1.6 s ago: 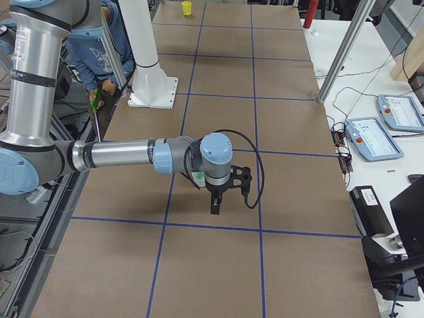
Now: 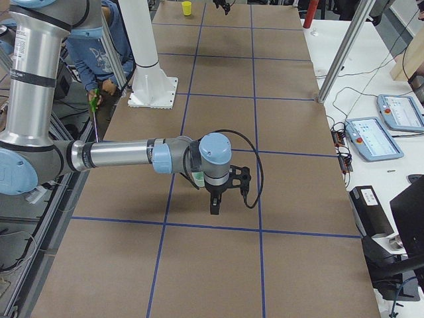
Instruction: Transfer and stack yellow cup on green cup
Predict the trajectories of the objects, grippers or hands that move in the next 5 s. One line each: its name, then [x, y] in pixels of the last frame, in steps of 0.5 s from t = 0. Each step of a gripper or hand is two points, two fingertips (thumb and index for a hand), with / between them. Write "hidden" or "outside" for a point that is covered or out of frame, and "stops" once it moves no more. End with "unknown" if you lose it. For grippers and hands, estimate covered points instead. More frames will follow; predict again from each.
robot's left gripper: [216, 9]/[224, 15] [205, 11]/[215, 15] [192, 10]/[202, 11] [184, 11]/[194, 10] [183, 12]/[193, 11] [180, 10]/[190, 10] [179, 10]/[189, 9] [178, 11]/[188, 10] [180, 4]/[187, 4] outside outside
robot's right gripper: [218, 188]/[216, 210] [219, 185]/[217, 208] [220, 180]/[219, 202] [221, 180]/[221, 201] [221, 180]/[221, 201] [221, 178]/[221, 200] [221, 177]/[221, 198] stops

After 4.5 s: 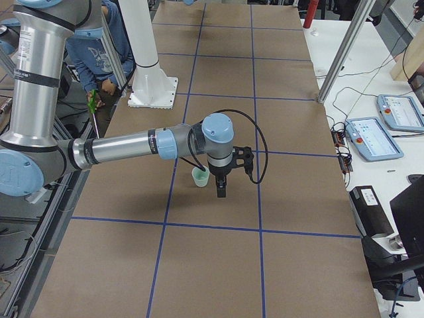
yellow cup: hidden hidden hidden hidden [221, 0] [232, 16] [247, 38] [245, 55] [237, 67] [228, 75] [221, 80]
hand on the left: [99, 100]/[99, 107] [99, 100]/[99, 108] [99, 100]/[99, 108] [100, 100]/[99, 108] [100, 99]/[99, 107] [105, 97]/[105, 107] [110, 94]/[112, 106] outside outside outside [111, 91]/[113, 105]
robot's left gripper: outside outside outside outside/[214, 1] outside/[220, 2] [236, 20]/[240, 26] [250, 42]/[250, 46] [252, 61]/[248, 66] [239, 75]/[231, 77] [231, 79]/[222, 80] [226, 83]/[216, 84]
robot's right gripper: [221, 173]/[222, 194] [222, 175]/[223, 197] [224, 175]/[226, 196] [223, 176]/[224, 198] [223, 175]/[224, 197] [228, 171]/[230, 192] [236, 158]/[240, 178] [244, 135]/[247, 154] [240, 105]/[241, 122] [231, 83]/[232, 99] [227, 74]/[229, 90]

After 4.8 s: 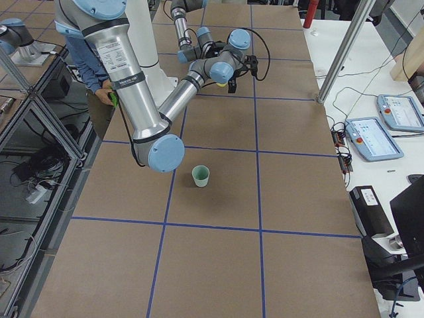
yellow cup: [222, 80] [220, 81] [218, 82] [216, 83] [216, 84] [215, 85] [215, 85] [215, 86] [215, 86] [215, 86] [219, 101]
robot's left gripper: [227, 81]/[218, 82] [223, 84]/[213, 85] [222, 85]/[212, 85] [222, 84]/[212, 85] [222, 85]/[211, 86] [222, 86]/[211, 89] [222, 87]/[211, 89] [222, 87]/[211, 90] [222, 87]/[211, 90] [221, 87]/[207, 90] [219, 86]/[204, 90]
robot's right gripper: [228, 76]/[230, 92] [224, 70]/[226, 86] [219, 72]/[221, 87] [218, 74]/[220, 89] [218, 76]/[220, 90] [217, 78]/[218, 92] [216, 81]/[217, 92] [215, 83]/[216, 91] [215, 86]/[216, 90] [216, 88]/[216, 89] [222, 93]/[222, 93]

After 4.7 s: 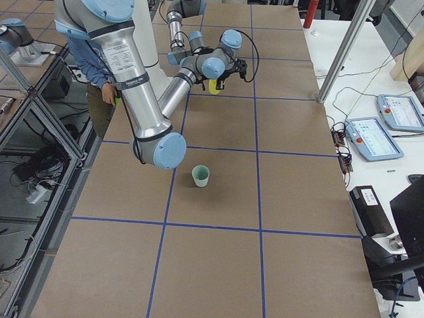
yellow cup: [215, 86] [222, 110] [229, 134] [213, 150] [205, 160] [202, 164] [202, 166] [203, 169] [202, 172] stops
hand on the left: [115, 95]/[115, 106] [114, 96]/[113, 107] [113, 98]/[112, 108] [112, 99]/[110, 109] [110, 98]/[109, 109] [110, 98]/[108, 109] [108, 99]/[106, 109] [101, 99]/[98, 108] stops
hand on the right: outside outside outside [107, 86]/[113, 93] [107, 86]/[112, 93] [107, 86]/[112, 93] [104, 78]/[108, 85] [95, 54]/[92, 58] [91, 44]/[84, 46] stops
robot's left gripper: [219, 87]/[204, 90] [220, 86]/[205, 89] [225, 83]/[211, 88] [227, 82]/[213, 87] [227, 81]/[213, 86] [227, 81]/[213, 87] [227, 81]/[213, 87] [228, 81]/[214, 86] [228, 81]/[214, 86] [233, 81]/[221, 87] [253, 74]/[246, 82]
robot's right gripper: [217, 88]/[217, 89] [226, 100]/[226, 100] [226, 137]/[226, 138] [206, 156]/[205, 157] [200, 166]/[199, 167] [199, 170]/[198, 171] [200, 170]/[199, 171] [201, 171]/[201, 172] [202, 169]/[200, 175] [206, 158]/[201, 175] [219, 156]/[215, 173]

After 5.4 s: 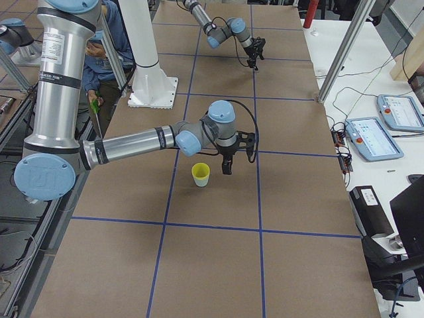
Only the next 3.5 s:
hand on the right: [91, 44]/[84, 47] [90, 43]/[83, 45] [92, 52]/[84, 55] [93, 62]/[85, 66] [91, 61]/[82, 66] [89, 60]/[80, 66] stops
robot's left gripper: [261, 61]/[255, 70] [263, 39]/[261, 48] [258, 11]/[256, 17] outside outside outside outside/[239, 3] outside/[239, 2]
robot's right gripper: [232, 155]/[229, 173] [243, 155]/[241, 174] [250, 160]/[248, 180] [257, 163]/[255, 183] [258, 167]/[258, 187] [248, 179]/[248, 200] [249, 182]/[248, 203] [254, 176]/[251, 197]

